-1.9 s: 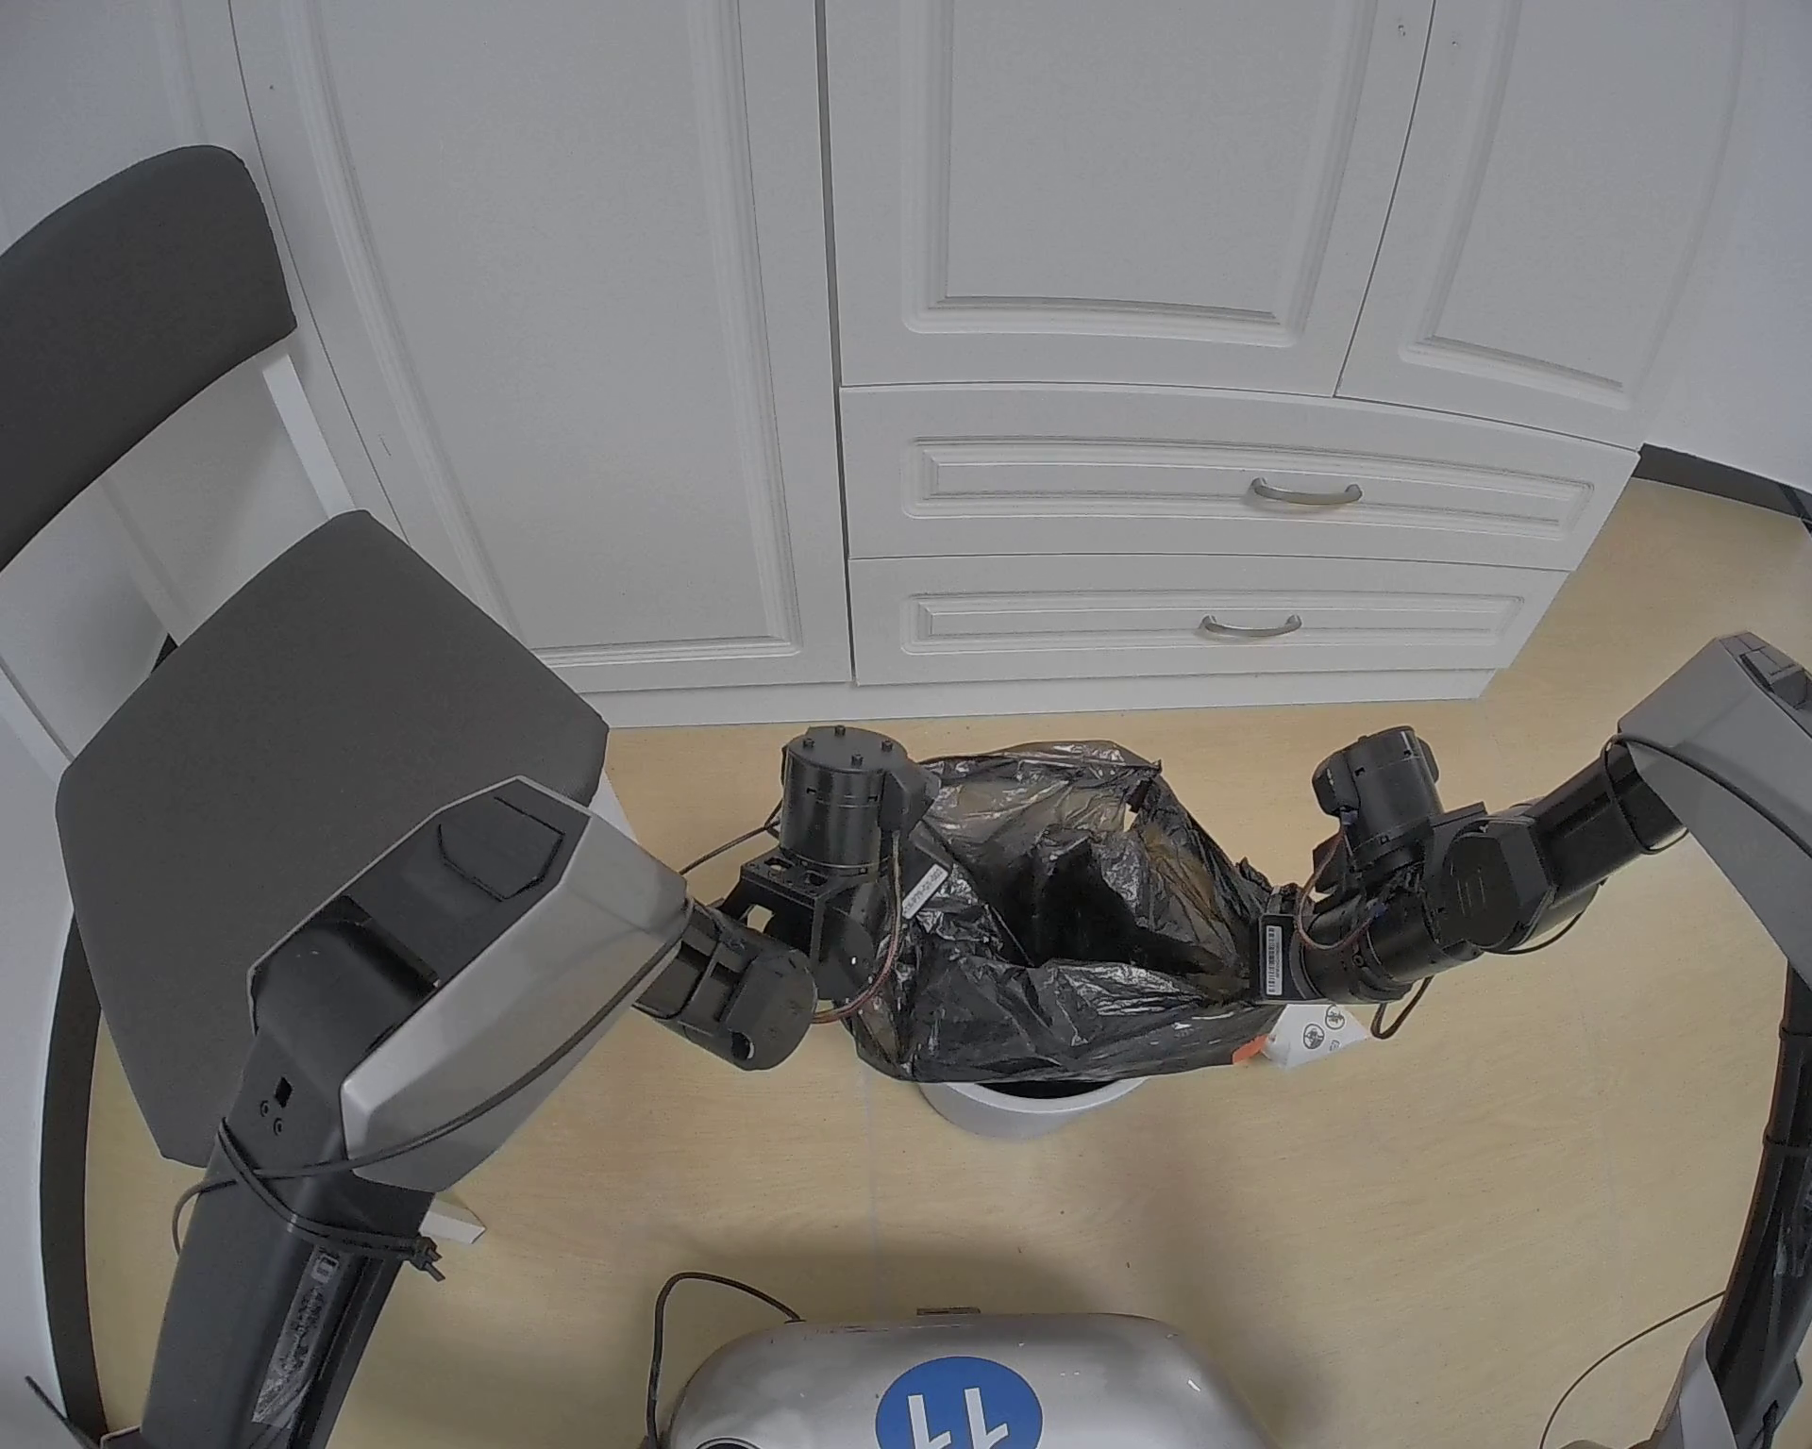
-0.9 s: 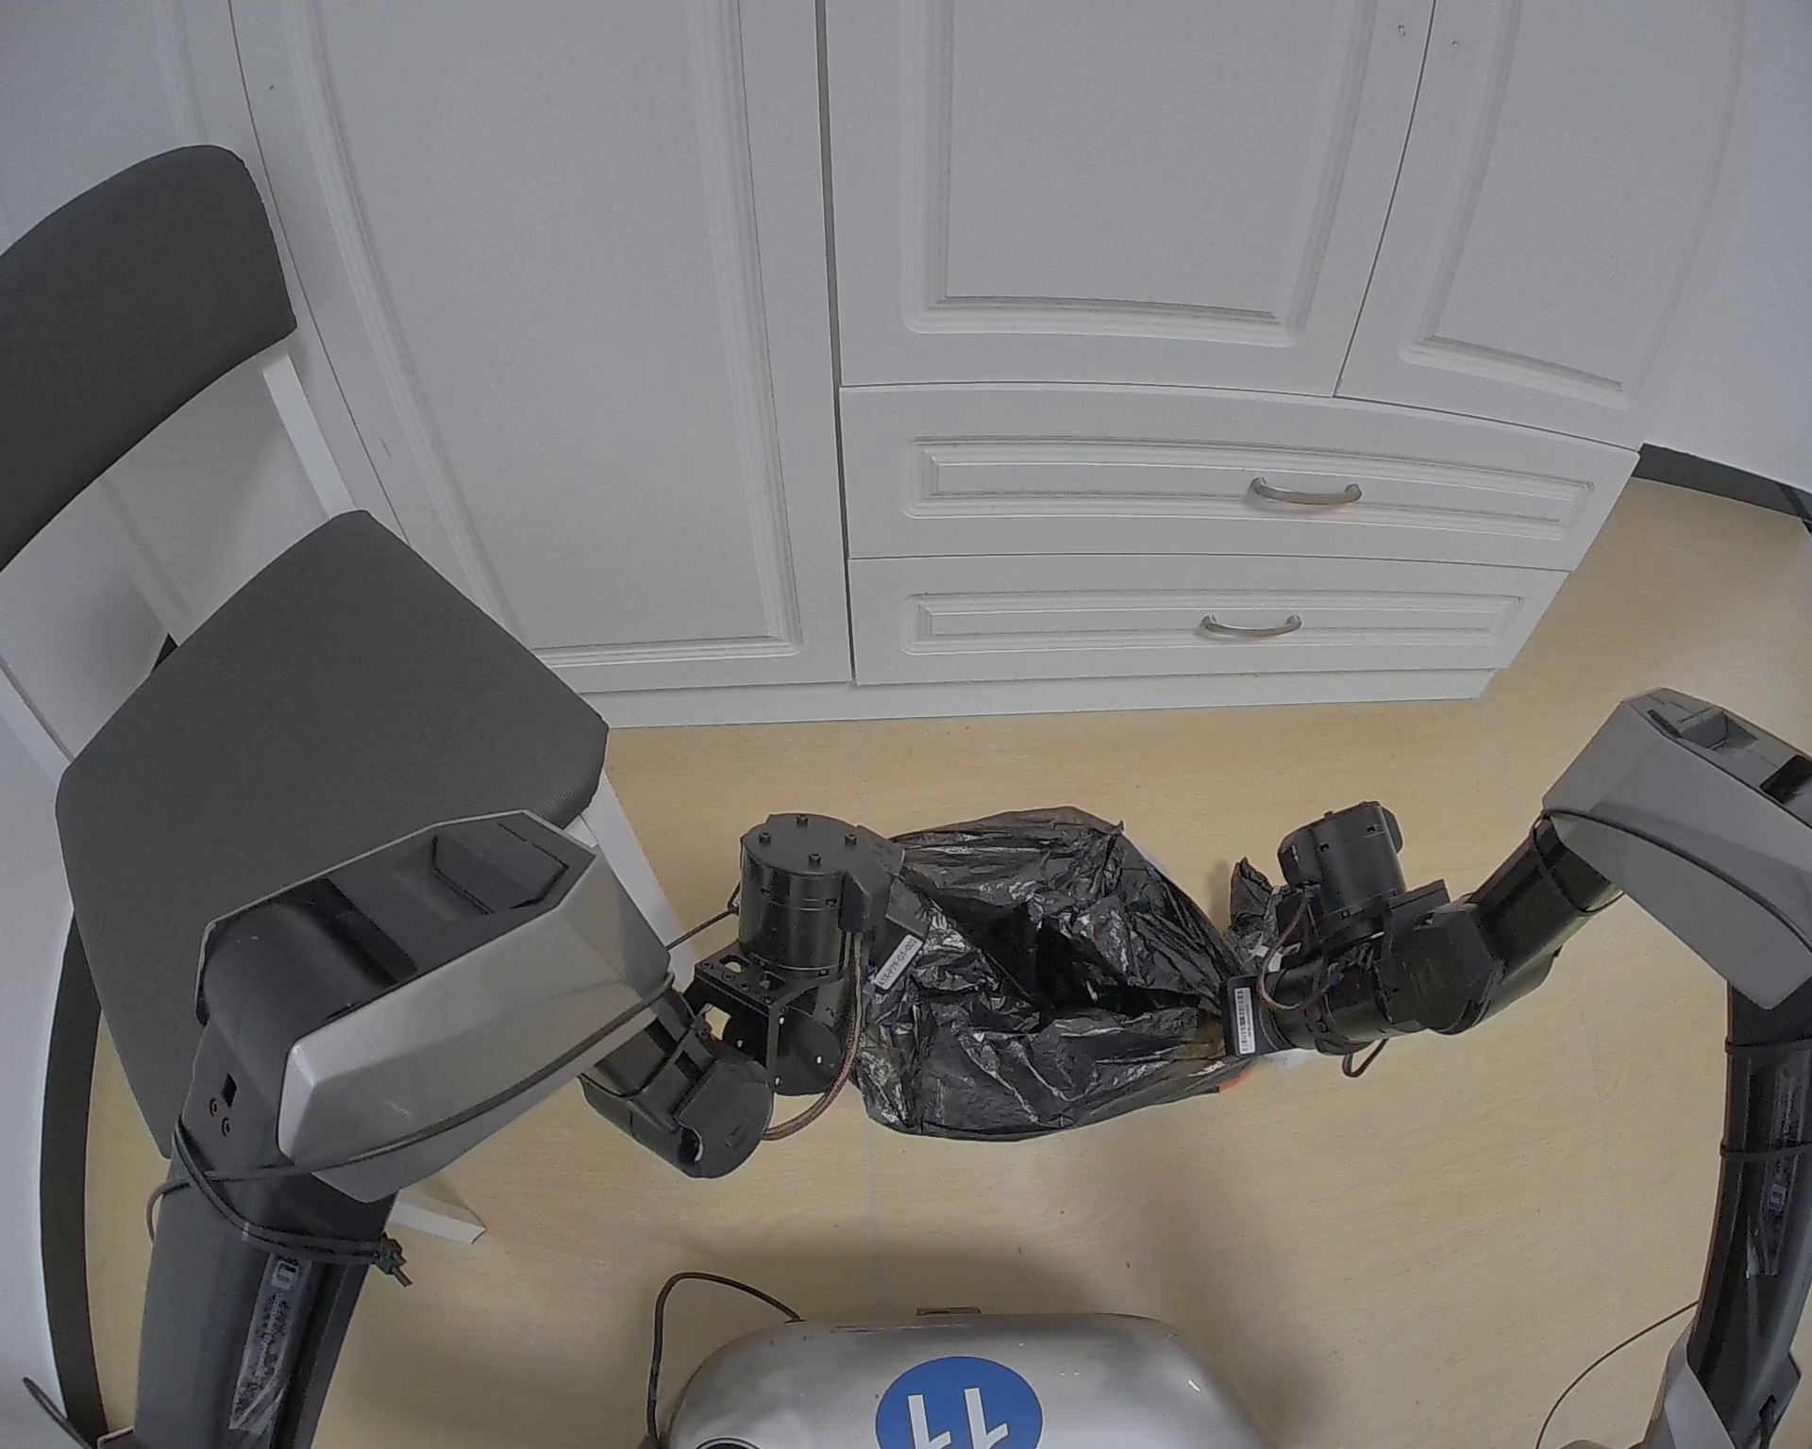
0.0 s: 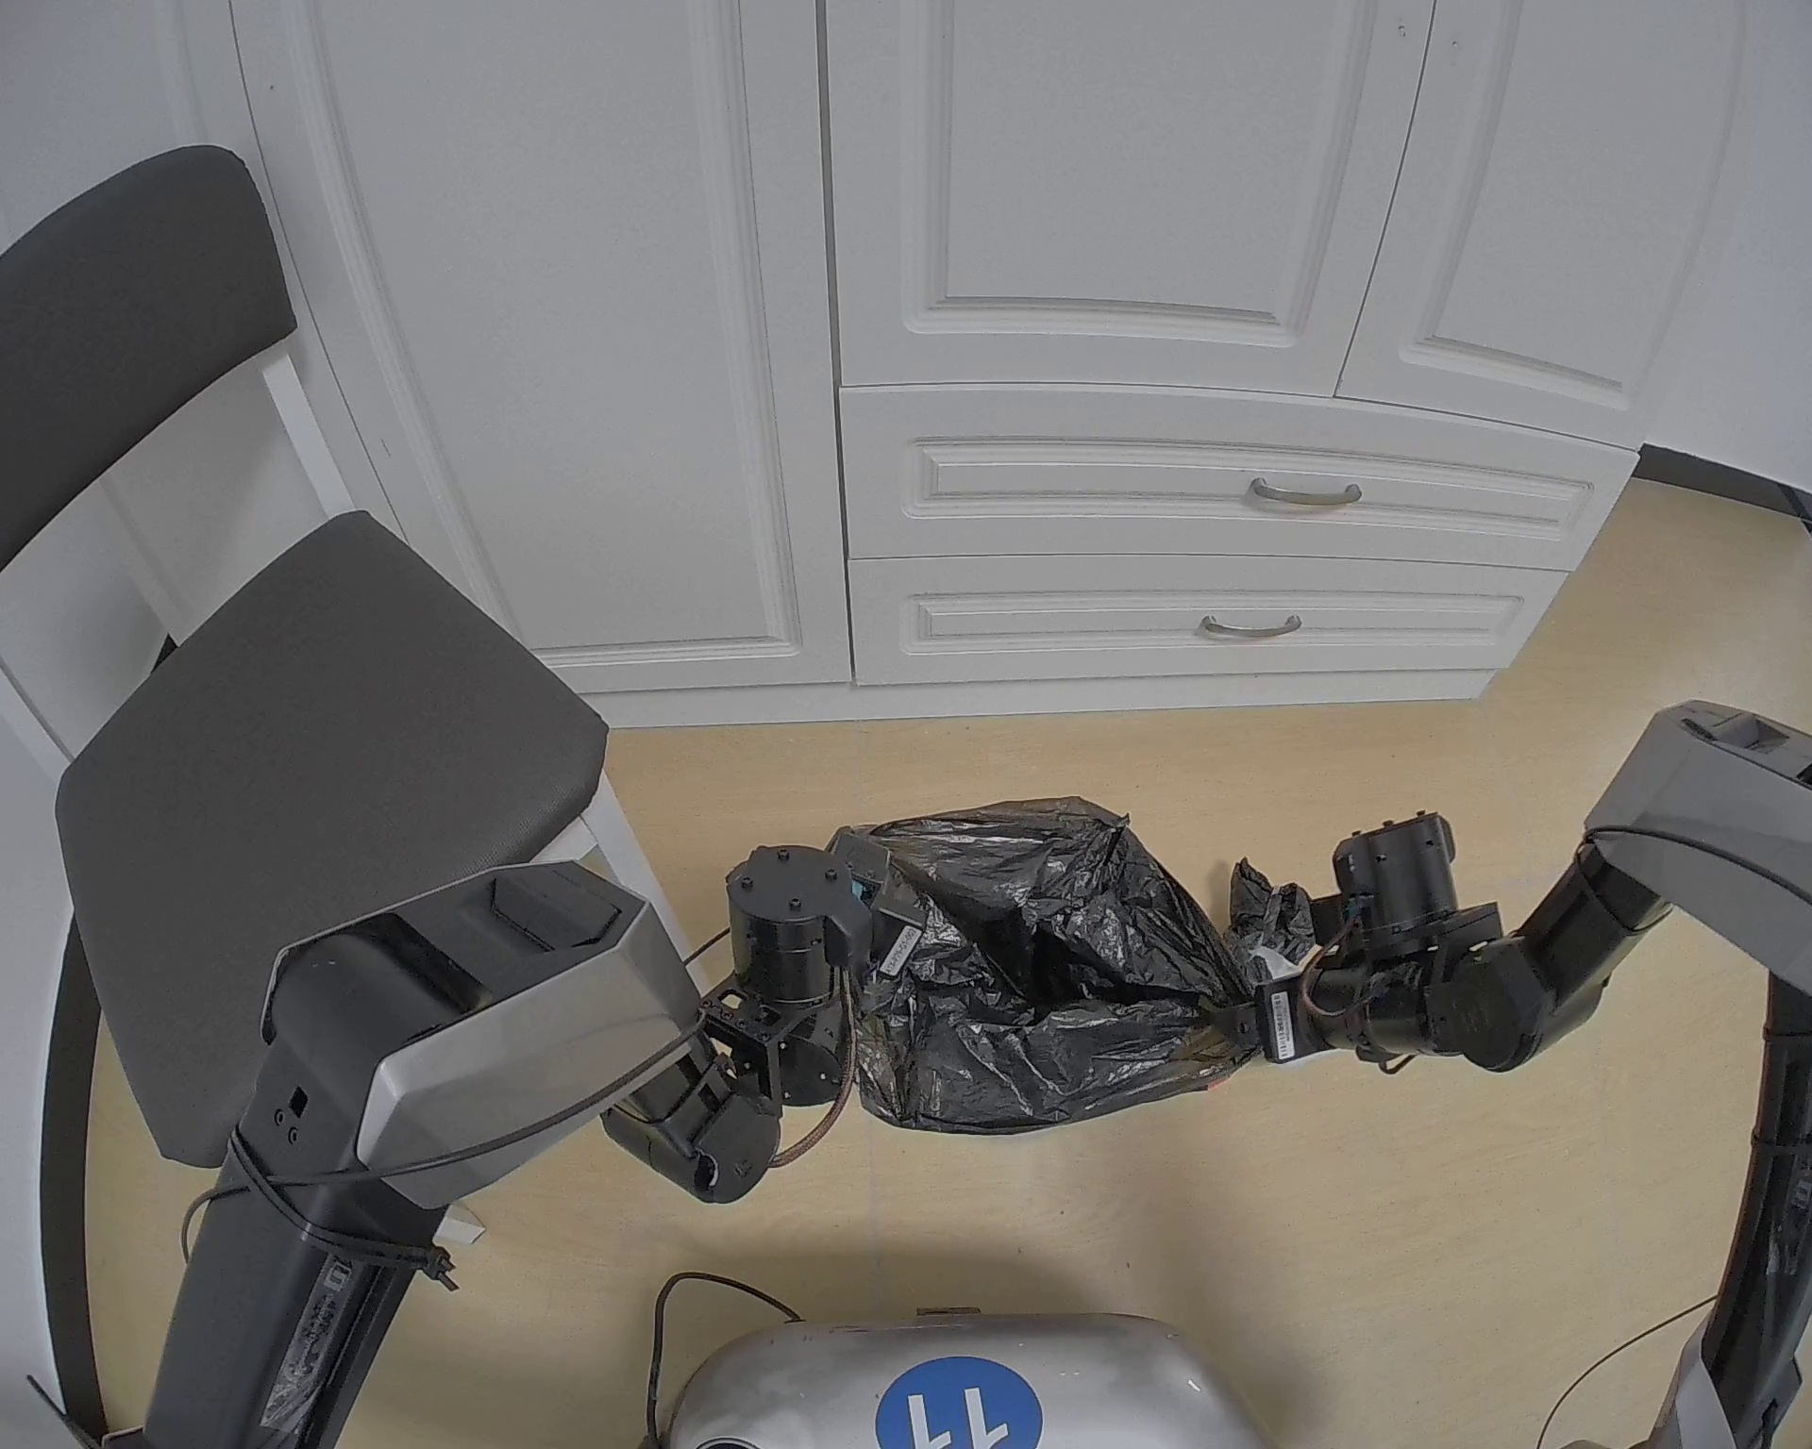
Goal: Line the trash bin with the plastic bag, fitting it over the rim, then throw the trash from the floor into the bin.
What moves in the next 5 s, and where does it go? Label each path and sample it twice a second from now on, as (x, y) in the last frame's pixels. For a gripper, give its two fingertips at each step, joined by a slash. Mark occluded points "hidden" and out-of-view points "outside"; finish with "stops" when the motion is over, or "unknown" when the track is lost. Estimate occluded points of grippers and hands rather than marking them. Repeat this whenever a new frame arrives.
black plastic bin liner: (1048, 965) (1050, 968) (1050, 966) (1049, 954) (1042, 932) (1041, 926) (1036, 927) (1030, 928) (1043, 933) (1066, 940) (1046, 943)
robot's left gripper: (846, 842)/(852, 845) (838, 837)/(879, 854) (783, 819)/(914, 872) (791, 818)/(928, 876) (794, 801)/(932, 857) (806, 802)/(939, 861) (787, 761)/(913, 816) (761, 736)/(881, 784) (786, 719)/(910, 768) (837, 745)/(964, 805) (788, 762)/(908, 817)
robot's right gripper: (1223, 1018)/(1331, 986) (1170, 862)/(1282, 868) (1106, 865)/(1211, 878) (1157, 859)/(1163, 860) (1153, 763)/(1158, 765) (1103, 735)/(1189, 783) (1136, 832)/(1247, 845) (1185, 879)/(1295, 870) (1217, 906)/(1323, 891) (1240, 923)/(1345, 902) (1212, 867)/(1321, 857)

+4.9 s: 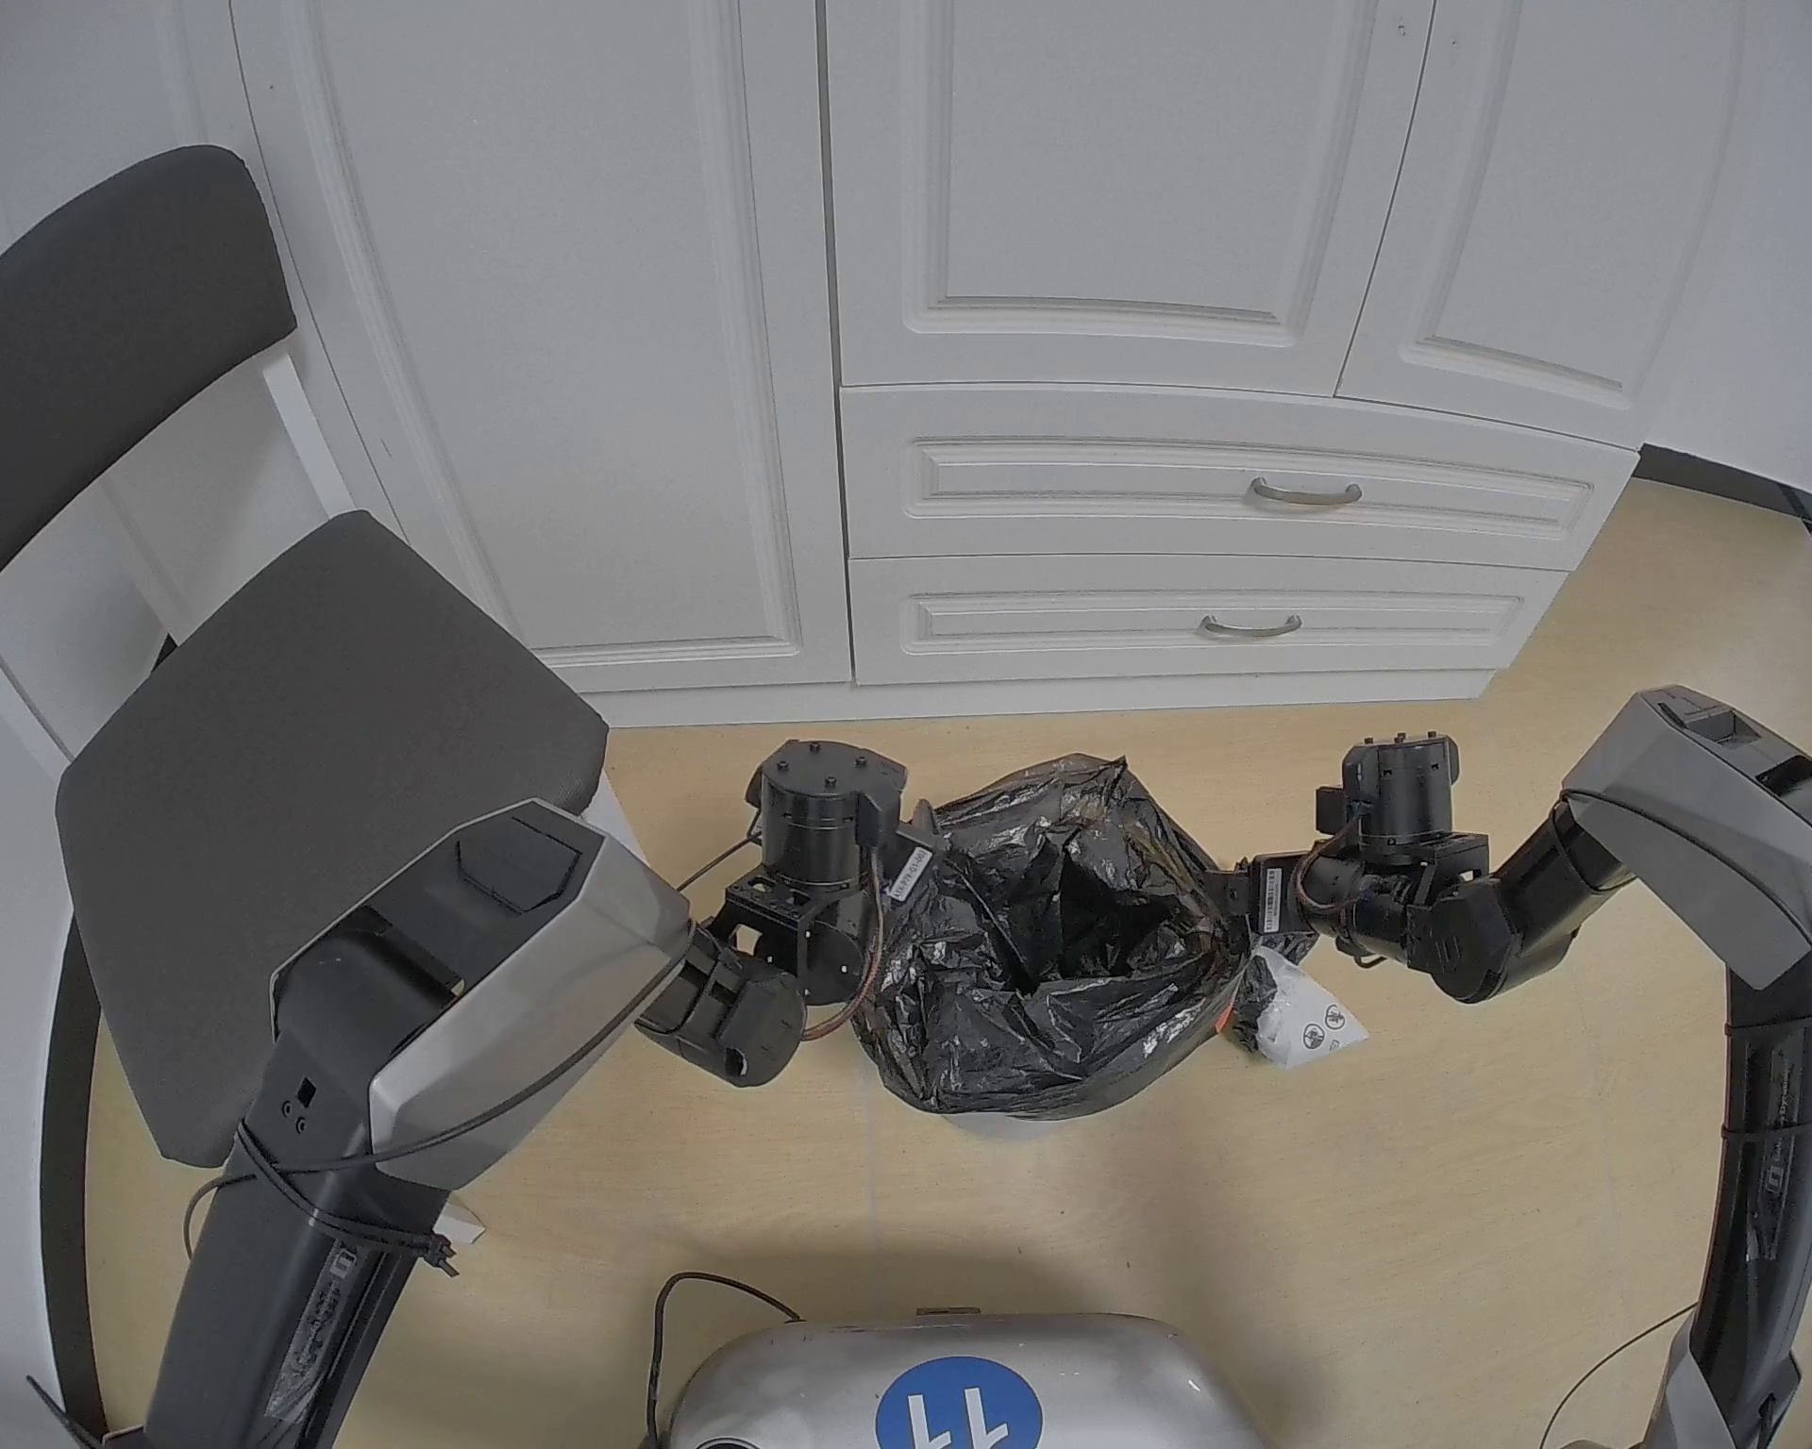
black plastic bin liner: (1048, 942) (1042, 945) (1042, 951) (1050, 968) (1053, 985) (1048, 985) (1059, 1001) (1089, 1026) (1124, 1053) (1090, 1055) (1055, 1057)
white round trash bin: (1036, 991) (1036, 991) (1036, 991) (1036, 991) (1045, 996) (1042, 996) (1051, 1012) (1071, 1041) (1093, 1073) (1069, 1071) (1044, 1069)
robot's left gripper: (798, 756)/(919, 813) (765, 782)/(881, 832) (758, 800)/(871, 849) (766, 820)/(877, 870) (772, 852)/(880, 903) (768, 857)/(877, 906) (760, 910)/(871, 969) (802, 975)/(911, 1044) (834, 981)/(942, 1055) (793, 971)/(903, 1042) (763, 979)/(875, 1048)
robot's right gripper: (1214, 877)/(1323, 866) (1214, 868)/(1324, 856) (1217, 909)/(1324, 893) (1212, 932)/(1317, 915) (1207, 953)/(1312, 935) (1199, 912)/(1305, 904) (1198, 811)/(1304, 821) (1150, 887)/(1268, 865) (1174, 922)/(1289, 885) (1196, 998)/(1306, 938) (1192, 1014)/(1299, 956)

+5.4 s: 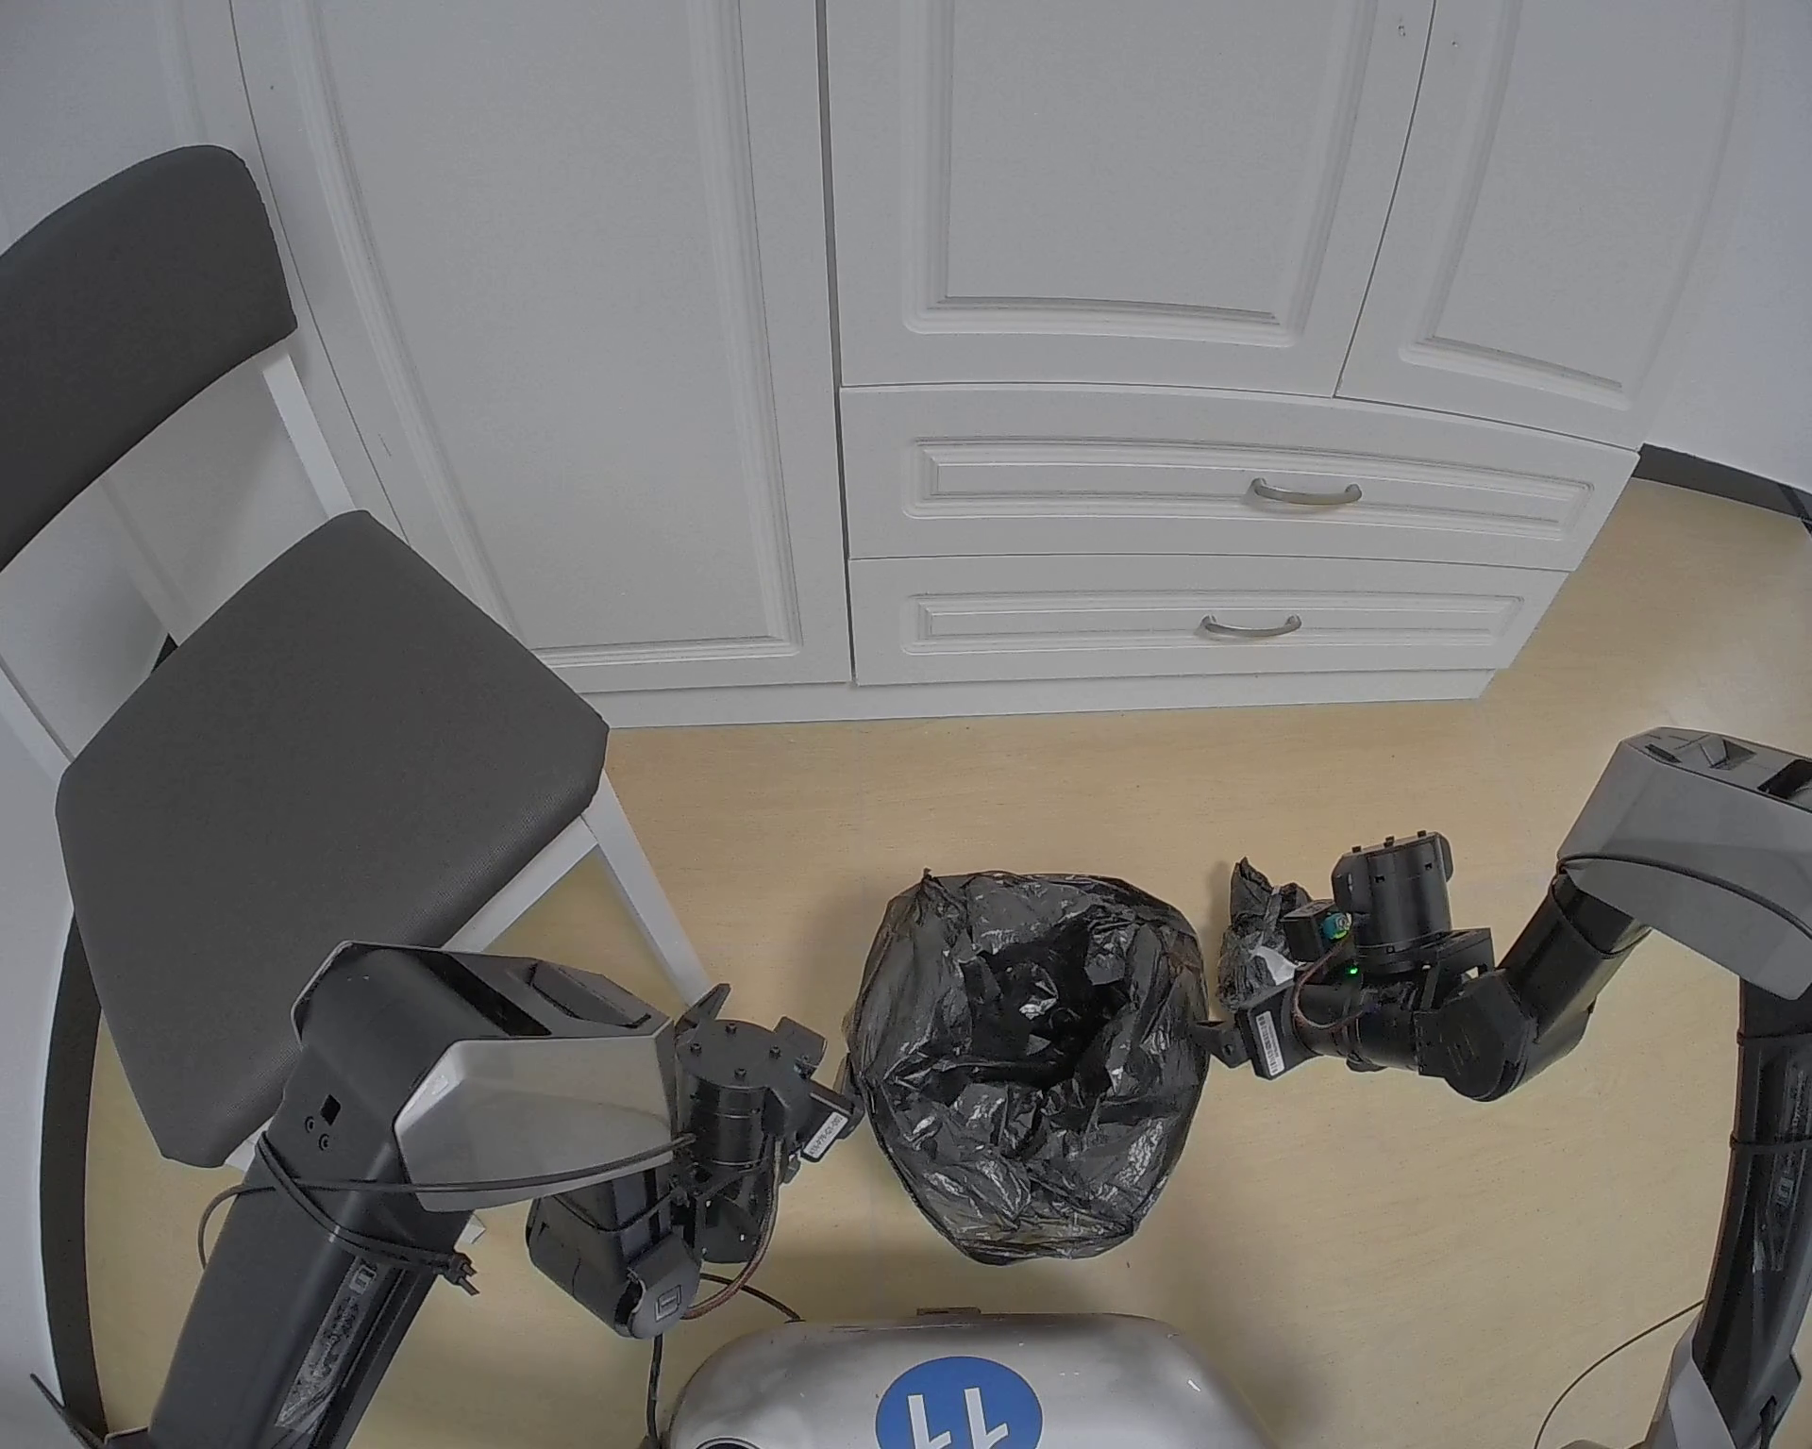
robot's left gripper: (727, 998)/(845, 1064) (715, 1014)/(837, 1079) (703, 1010)/(832, 1072) (697, 1005)/(830, 1070) (712, 997)/(851, 1062) (713, 997)/(853, 1060) (713, 996)/(856, 1057) (695, 979)/(845, 1039) (676, 949)/(839, 1015) (682, 952)/(846, 1020) (682, 960)/(845, 1029)
robot's right gripper: (1201, 1026)/(1305, 971) (1228, 1025)/(1330, 968) (1219, 1038)/(1317, 986) (1183, 997)/(1270, 966) (1175, 960)/(1265, 948) (1142, 851)/(1228, 883) (1172, 886)/(1266, 891) (1170, 871)/(1277, 854) (1052, 933)/(1071, 931) (1056, 1063)/(1063, 1060) (1000, 1202)/(1006, 1198)

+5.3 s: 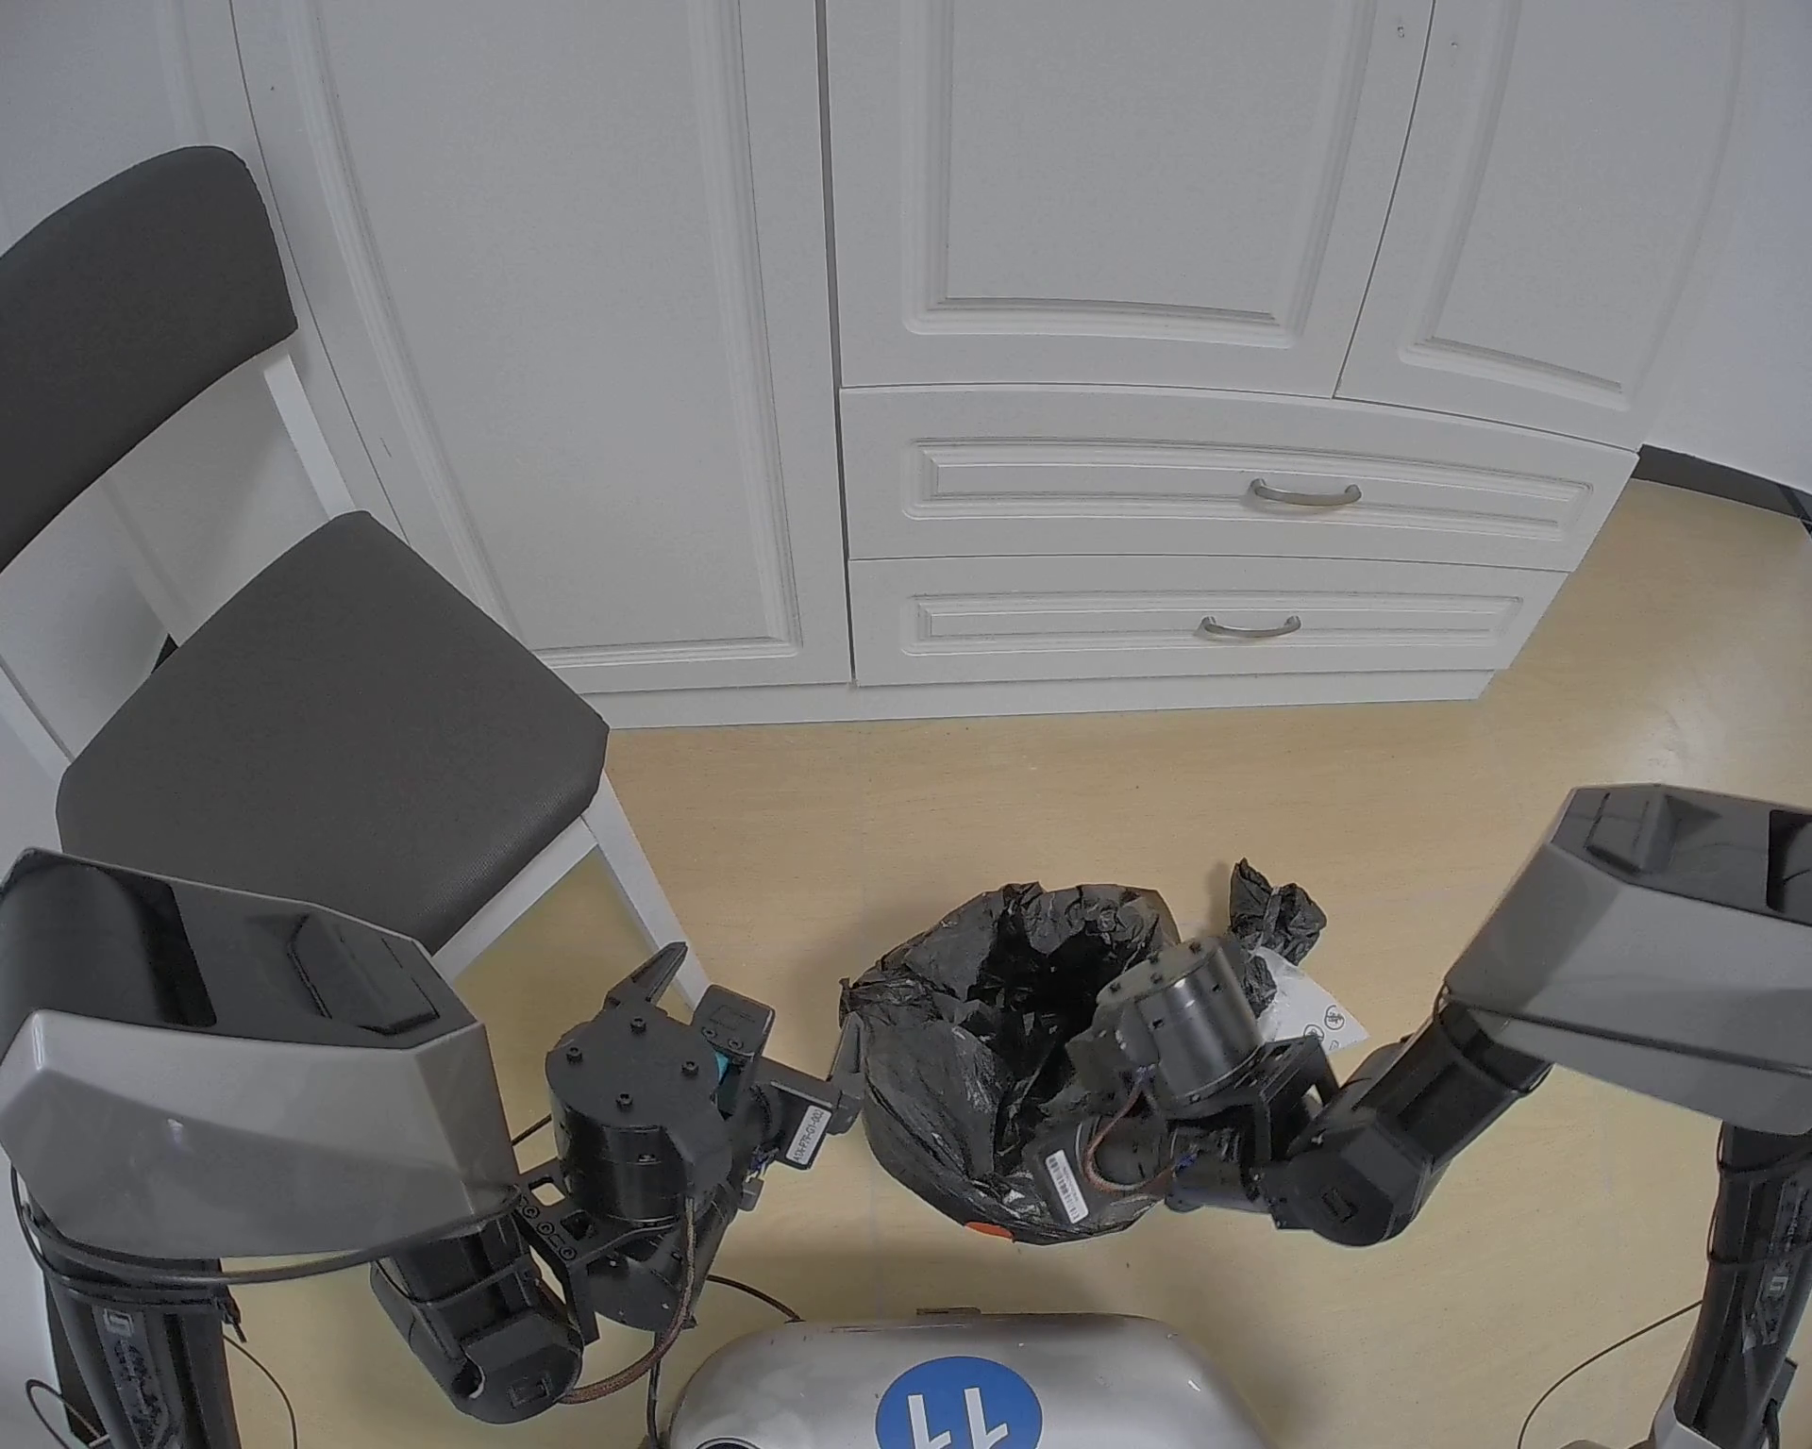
robot's left gripper: (684, 961)/(847, 1029) (697, 974)/(858, 1044) (700, 981)/(859, 1052) (700, 975)/(861, 1046) (703, 976)/(863, 1046) (711, 985)/(869, 1054) (680, 972)/(838, 1034) (684, 959)/(829, 1000) (670, 944)/(809, 972) (707, 981)/(841, 1012) (719, 1032)/(846, 1062)
robot's right gripper: (1042, 1133)/(1048, 1130) (1099, 1086)/(1105, 1082) (1158, 1153)/(1163, 1147) (1074, 1042)/(1080, 1038) (897, 1053)/(904, 1050) (841, 1065)/(848, 1062) (958, 1055)/(965, 1052) (1082, 971)/(1157, 950) (1049, 978)/(1179, 941) (1042, 985)/(1173, 947) (1033, 988)/(1164, 952)

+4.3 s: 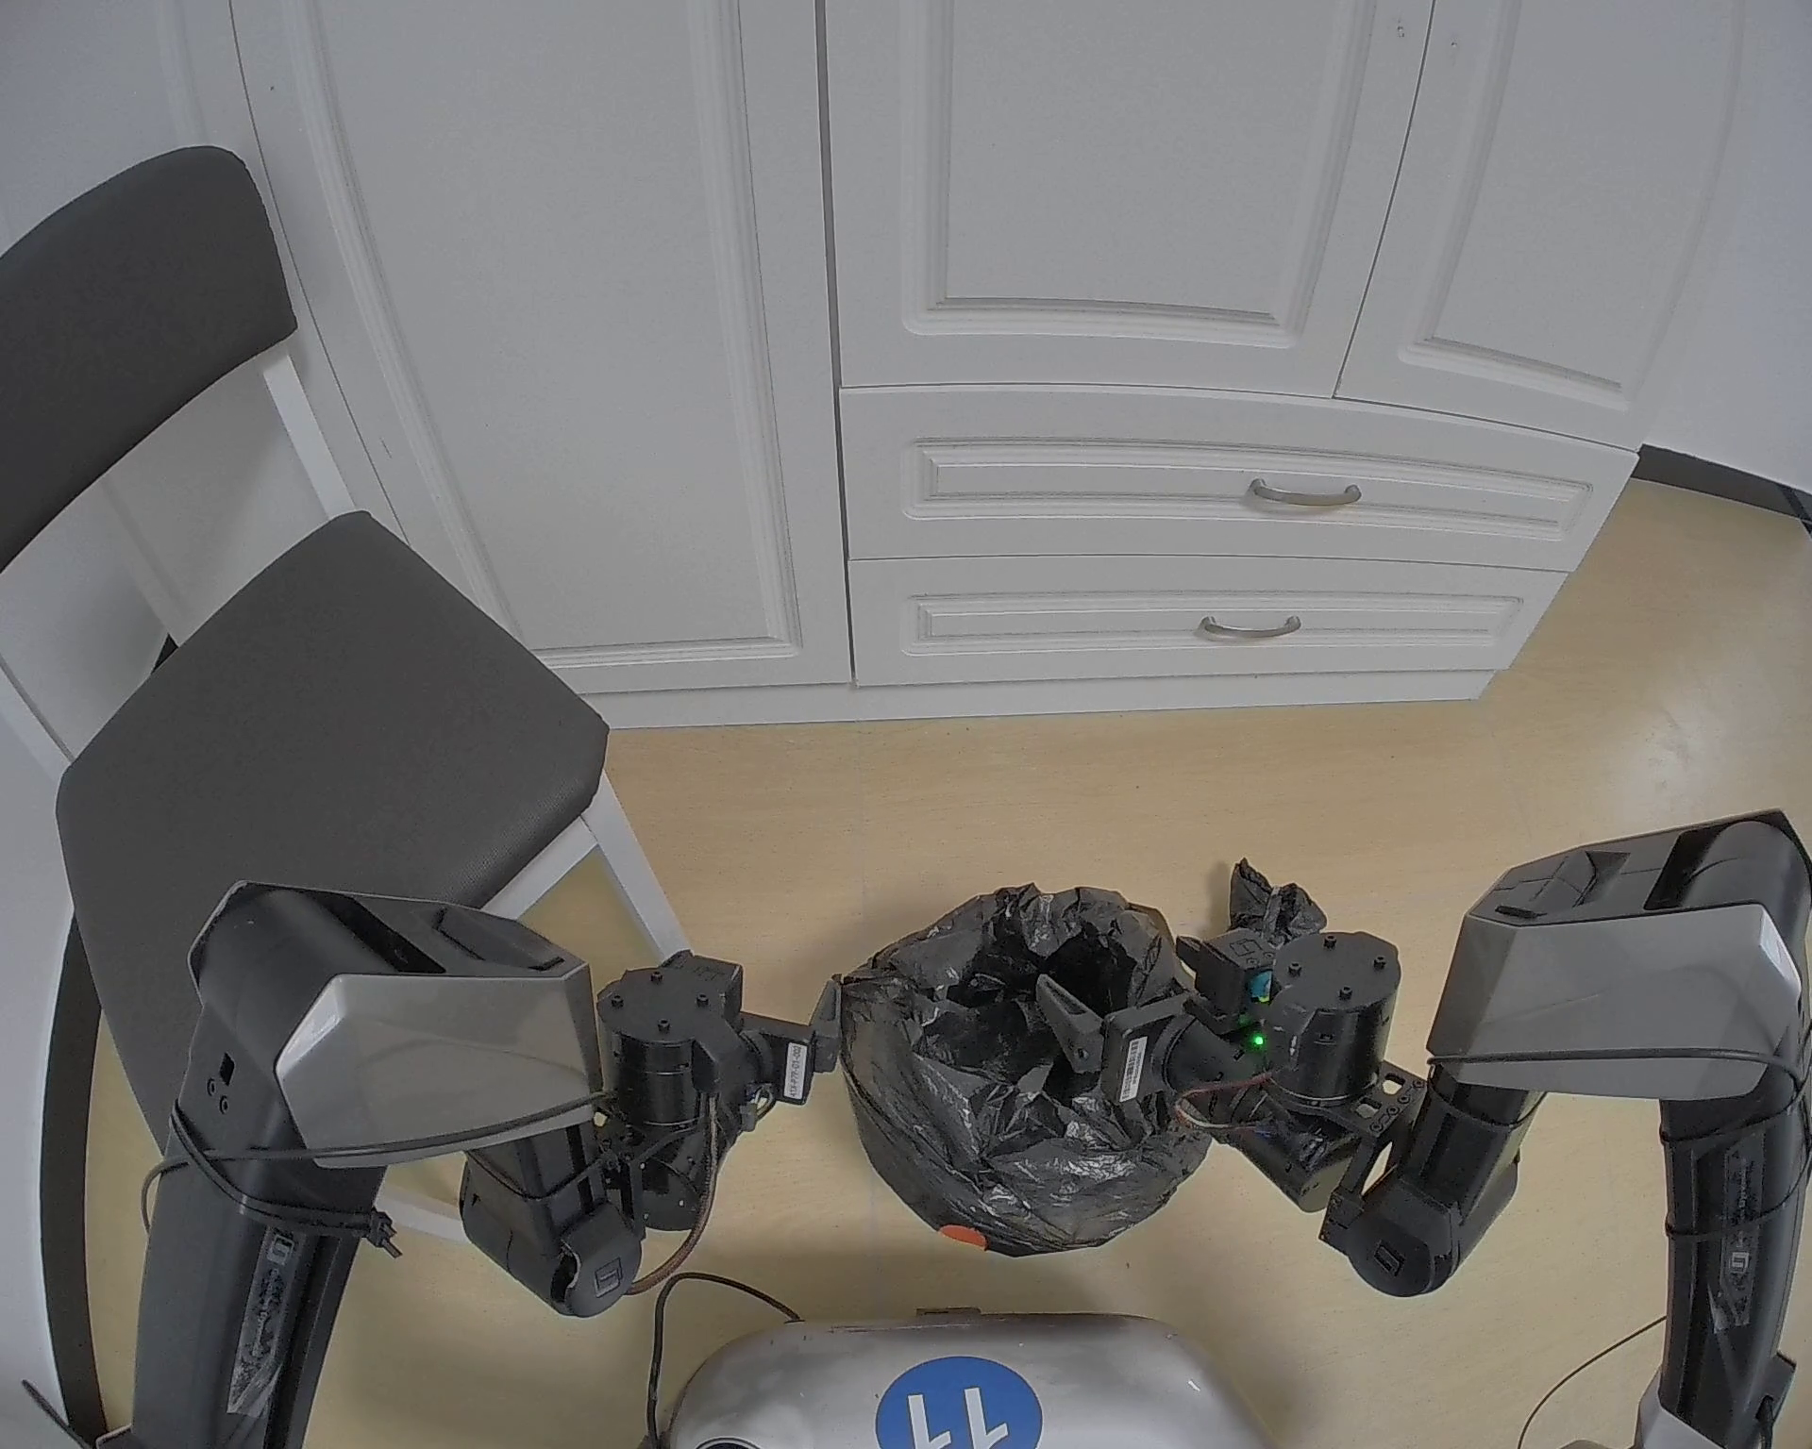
black plastic bin liner: (1025, 1067) (1025, 1067) (1025, 1067) (1030, 1067) (1035, 1065) (1035, 1064) (1034, 1064) (1028, 1059) (1006, 1033) (1008, 1002) (1008, 1002)
white round trash bin: (1025, 1070) (1025, 1070) (1025, 1070) (1030, 1070) (1033, 1067) (1033, 1067) (1033, 1067) (1028, 1062) (1008, 1038) (1011, 1007) (1011, 1007)
robot's left gripper: (690, 965)/(827, 995) (708, 1008)/(837, 1037) (732, 1035)/(855, 1064) (740, 999)/(855, 1028) (758, 964)/(865, 1009) (777, 934)/(875, 992) (759, 937)/(867, 991) (734, 930)/(848, 983) (710, 946)/(825, 1005) (686, 941)/(811, 1009) (676, 945)/(808, 1018)
robot's right gripper: (1046, 982)/(1176, 945) (1035, 988)/(1166, 952) (1034, 984)/(1165, 949) (1037, 975)/(1169, 939) (1056, 959)/(1190, 922) (1138, 1021)/(1264, 948) (1214, 1061)/(1324, 986) (1216, 1062)/(1321, 1003) (1160, 915)/(1266, 895) (1134, 807)/(1231, 828) (1091, 868)/(1203, 876)

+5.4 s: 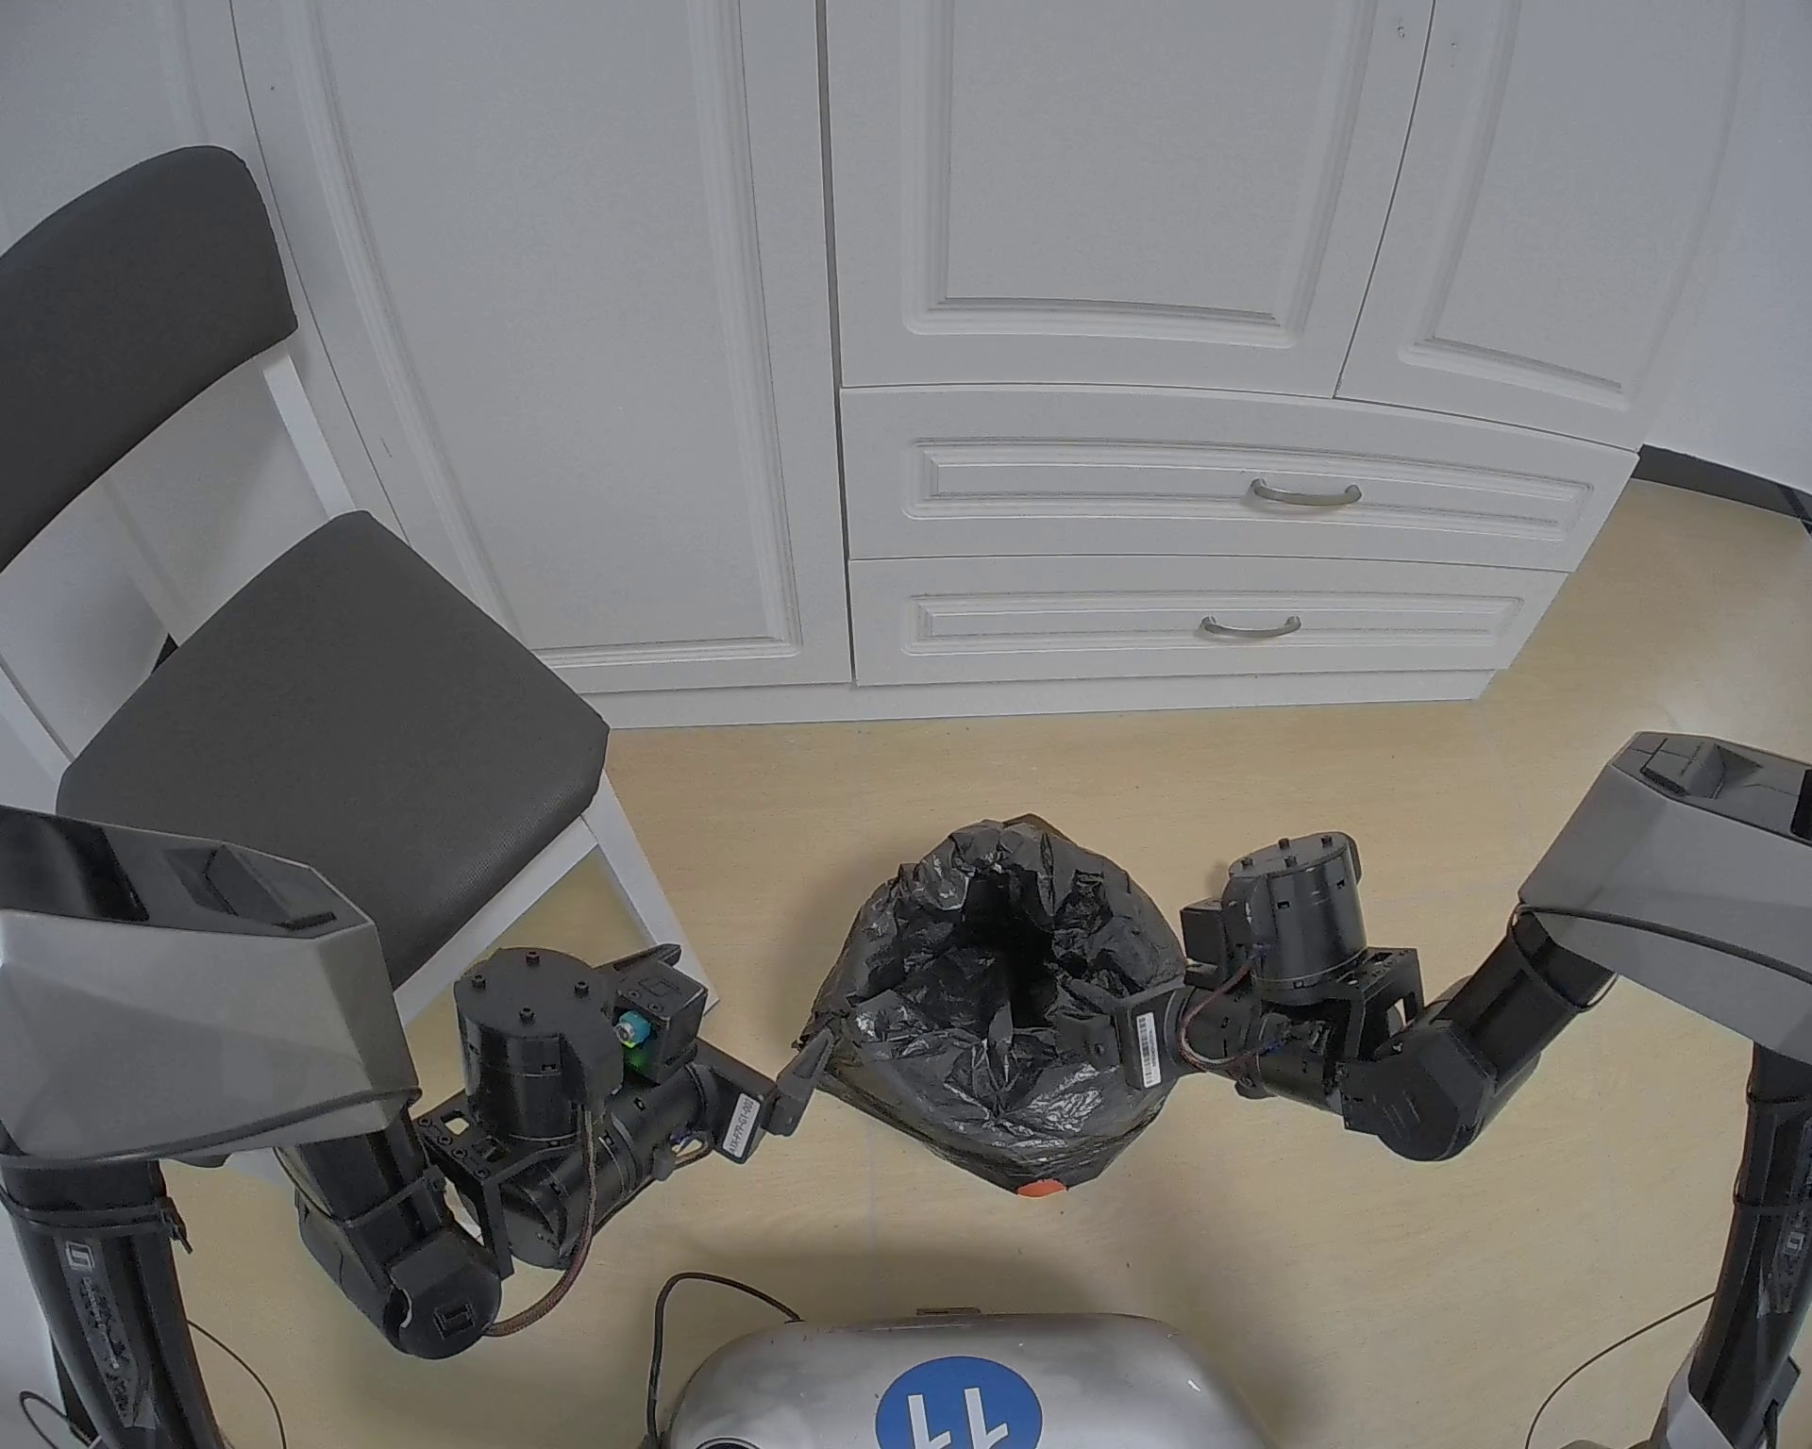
robot's left gripper: (677, 962)/(820, 1044) (692, 979)/(837, 1066) (696, 991)/(840, 1080) (696, 997)/(840, 1086) (701, 1001)/(845, 1091) (703, 996)/(851, 1092) (716, 1000)/(868, 1105) (701, 998)/(854, 1104) (694, 1006)/(848, 1113) stops
robot's right gripper: (1065, 1016)/(1189, 971) (1131, 1023)/(1248, 972) (1201, 1079)/(1305, 1001) (1217, 1082)/(1316, 1013) (1211, 1065)/(1317, 984) (1115, 996)/(1239, 933) (1095, 969)/(1211, 942) (1158, 908)/(1273, 888) (1152, 988)/(1266, 948) (1186, 1009)/(1296, 958) (1195, 1036)/(1299, 986)

